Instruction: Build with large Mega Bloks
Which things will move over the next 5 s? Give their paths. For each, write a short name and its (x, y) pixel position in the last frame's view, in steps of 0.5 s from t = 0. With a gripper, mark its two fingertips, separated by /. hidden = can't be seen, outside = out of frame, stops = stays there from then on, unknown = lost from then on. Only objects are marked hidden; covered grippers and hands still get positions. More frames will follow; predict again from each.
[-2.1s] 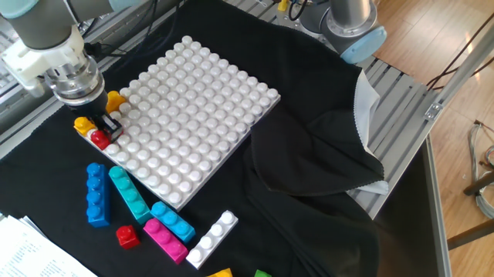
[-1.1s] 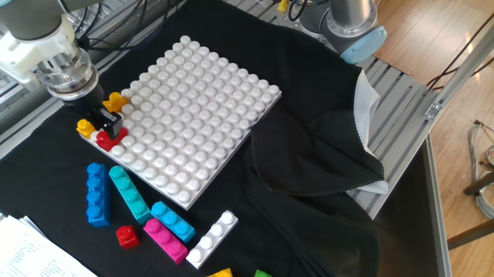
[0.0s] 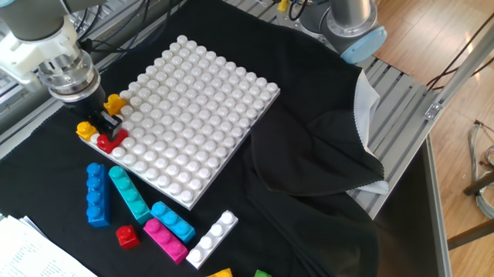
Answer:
gripper: (112, 139)/(106, 135) (116, 142)/(103, 135) (115, 141)/(104, 134) (112, 136)/(110, 134) (112, 136)/(112, 136) (110, 136)/(110, 136) (104, 131)/(100, 129) (104, 148)/(73, 146) (112, 157)/(71, 163) (119, 161)/(80, 168) (117, 168)/(86, 173)

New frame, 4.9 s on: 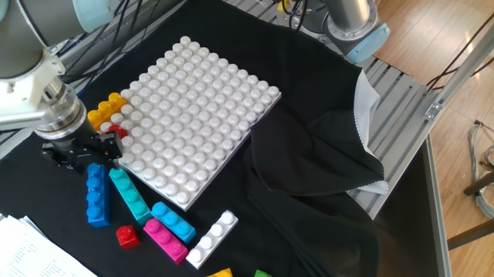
blue four-stud block: (97, 195) (97, 195) (97, 195) (96, 196) (94, 197) (92, 199) (86, 195) (77, 183) (80, 160) (97, 148) (117, 140)
gripper: (117, 167)/(85, 172) (116, 168)/(86, 172) (104, 172)/(77, 174) (108, 176)/(83, 178) (107, 181)/(86, 183) (104, 186)/(85, 187) (98, 185)/(85, 185) (86, 173)/(73, 171) (87, 151)/(76, 147) (108, 135)/(98, 130) (128, 134)/(119, 128)

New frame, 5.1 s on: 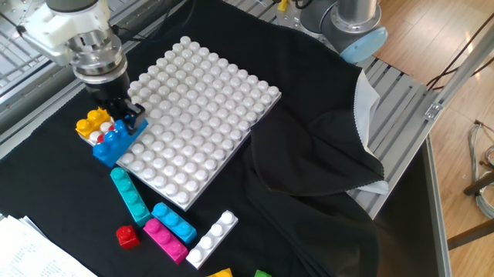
yellow four-stud block: (102, 116) (102, 116) (102, 117) (103, 118) (103, 119) (103, 119) (101, 115) (96, 123) stops
blue four-stud block: (120, 138) (126, 133) (128, 132) (130, 133) (132, 133) (134, 133) (133, 130) (131, 135) (131, 135) (129, 134) (127, 134)
gripper: (132, 132)/(123, 126) (137, 126)/(129, 121) (139, 124)/(131, 119) (143, 126)/(135, 121) (143, 122)/(134, 118) (145, 120)/(136, 116) (142, 131)/(132, 126) (145, 138)/(127, 131) (139, 133)/(126, 129) (133, 127)/(121, 124) (134, 124)/(121, 120)

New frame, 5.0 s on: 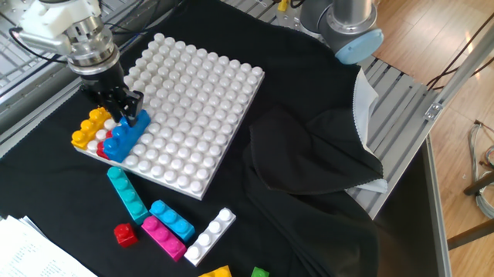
gripper: (134, 124)/(120, 120) (139, 124)/(129, 121) (140, 127)/(130, 124) (140, 128)/(131, 124) (137, 126)/(128, 122) (135, 125)/(115, 119) (129, 137)/(103, 133) (128, 153)/(102, 156) (139, 156)/(112, 163) (138, 169)/(111, 179) (129, 179)/(102, 190)

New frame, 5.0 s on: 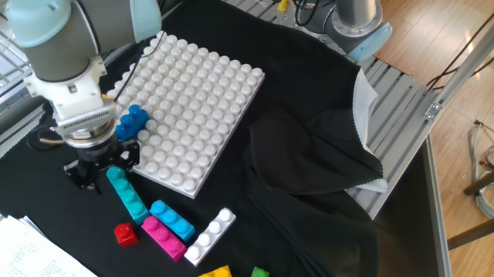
teal four-stud block: (127, 195) (123, 199) (122, 201) (114, 190) (112, 178) (124, 164) (136, 157) (138, 151) (134, 153) (134, 154) (141, 145)
gripper: (129, 179)/(102, 190) (127, 187)/(108, 195) (124, 188)/(111, 193) (119, 175)/(105, 178) (119, 162)/(105, 161) (136, 151)/(124, 148) (148, 146)/(138, 141) (149, 139)/(139, 134) (143, 146)/(133, 140) (147, 143)/(137, 138) (152, 136)/(143, 130)

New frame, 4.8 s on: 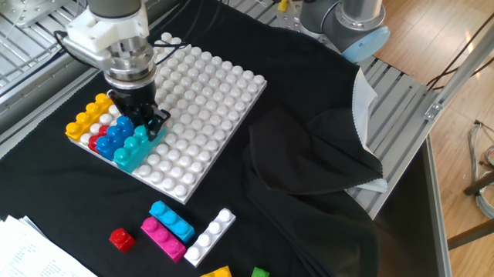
gripper: (152, 137)/(142, 132) (151, 137)/(141, 131) (156, 137)/(146, 132) (156, 137)/(147, 133) (157, 137)/(147, 133) (158, 138)/(146, 132) (155, 145)/(132, 137) (139, 151)/(125, 146) (135, 147)/(124, 142) (149, 151)/(123, 142) (154, 152)/(123, 144)

